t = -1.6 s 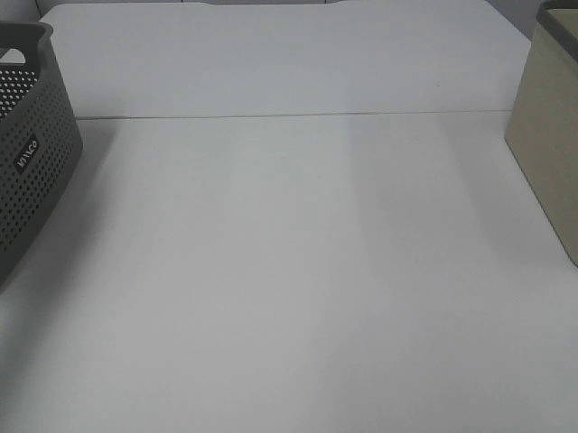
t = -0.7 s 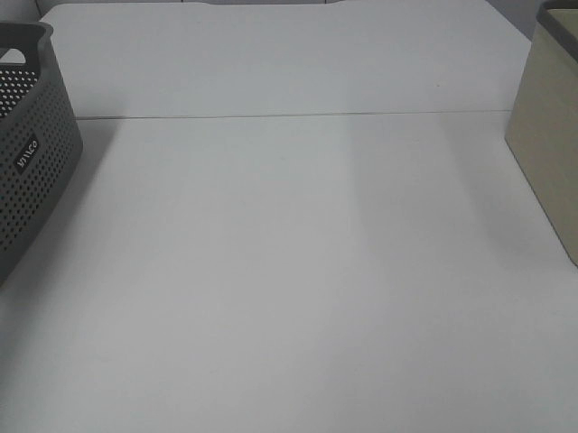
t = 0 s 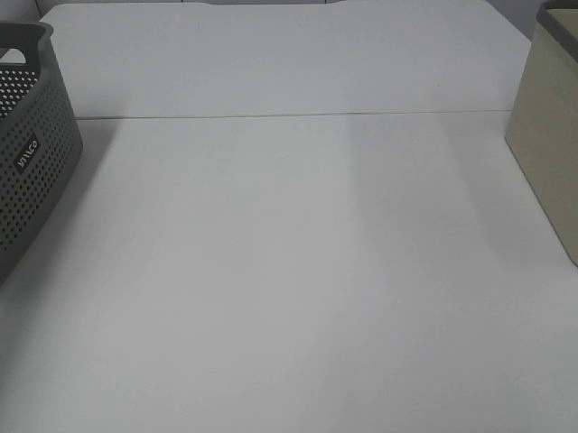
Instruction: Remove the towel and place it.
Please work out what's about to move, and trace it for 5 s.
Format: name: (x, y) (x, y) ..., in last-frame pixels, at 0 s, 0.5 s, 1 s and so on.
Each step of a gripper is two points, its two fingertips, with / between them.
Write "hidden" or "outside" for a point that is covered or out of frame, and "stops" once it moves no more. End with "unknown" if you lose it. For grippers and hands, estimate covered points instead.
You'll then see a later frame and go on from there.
blue towel: hidden hidden hidden hidden hidden hidden hidden (34, 91) (97, 91) (161, 92) (183, 84)
right gripper: outside outside outside outside outside outside outside outside outside (524, 95)/(562, 79) (447, 83)/(481, 62)

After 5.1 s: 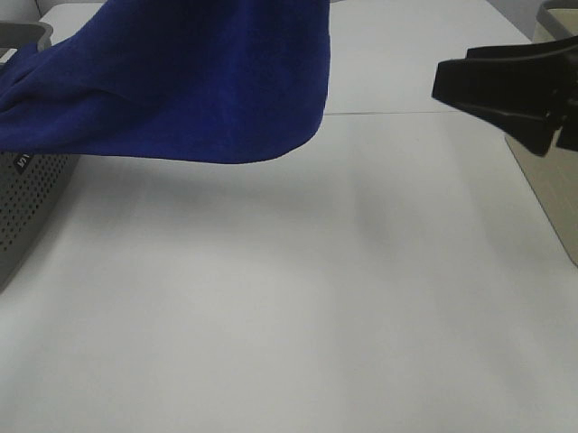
blue towel: (185, 83) (223, 94) (220, 95) (223, 94) (224, 94) (241, 98) (274, 109) (364, 125) (408, 133) (376, 128) (352, 128)
right gripper: (434, 81)/(468, 60) (397, 88)/(419, 71) (341, 150)/(363, 124) (332, 145)/(357, 119) (332, 128)/(351, 109) (362, 112)/(374, 101) (423, 85)/(429, 74) outside outside outside outside

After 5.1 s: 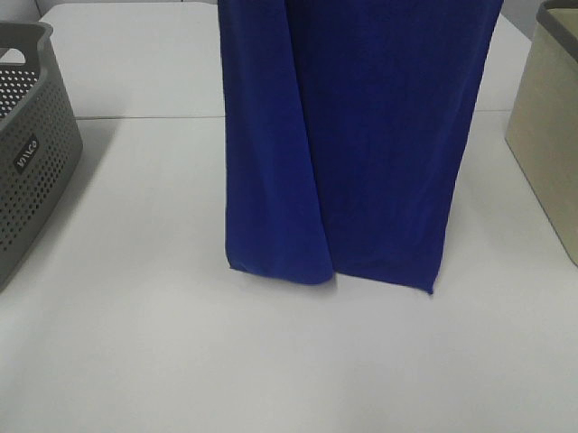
blue towel: (348, 129) (356, 67) (324, 53) (335, 62) (351, 69) (352, 97) (350, 138) (346, 181) (339, 227) (332, 273) (326, 311)
left gripper: outside outside outside outside outside outside outside (135, 168)/(145, 157) (132, 268)/(141, 257) (129, 369)/(137, 356) outside

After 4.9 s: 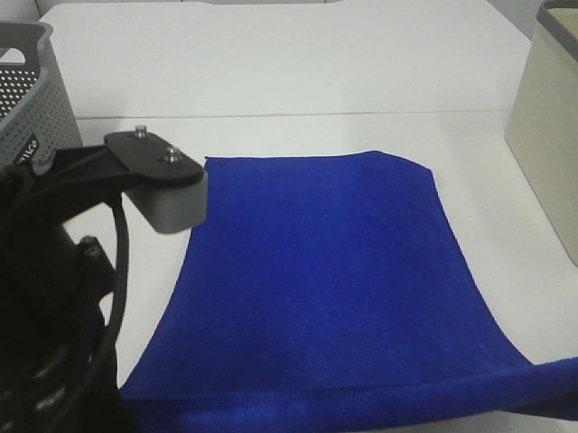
left gripper: outside outside outside outside outside outside (20, 209)/(85, 226) (23, 148)/(84, 161) (78, 100)/(128, 111) (150, 94)/(192, 101) (160, 118)/(198, 121)
right gripper: outside outside outside outside outside outside outside (549, 94)/(576, 103) (511, 68)/(561, 76) (464, 76)/(506, 79) (443, 107)/(489, 109)

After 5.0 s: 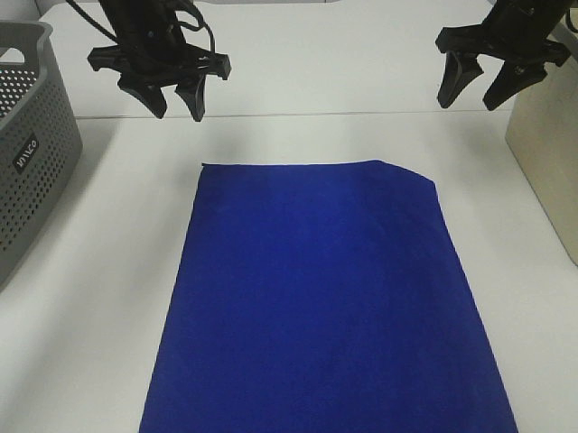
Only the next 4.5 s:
blue towel: (323, 311) (323, 311) (323, 311) (323, 311) (323, 311) (323, 311) (323, 311) (322, 310) (325, 299) (334, 278)
left gripper: (160, 118)/(198, 121) (166, 154)/(202, 153) (182, 174)/(214, 165) (193, 180)/(224, 170) (196, 180)/(227, 170) (197, 180)/(227, 170) (207, 177)/(225, 172) (215, 173)/(222, 171) (215, 150)/(221, 148) (215, 106)/(221, 103)
right gripper: (443, 107)/(489, 109) (403, 144)/(442, 145) (396, 166)/(430, 166) (397, 166)/(431, 165) (405, 171)/(436, 175) (401, 174)/(429, 176) (394, 178)/(409, 178) (384, 177)/(390, 179) (385, 149)/(390, 151) (387, 92)/(391, 96)

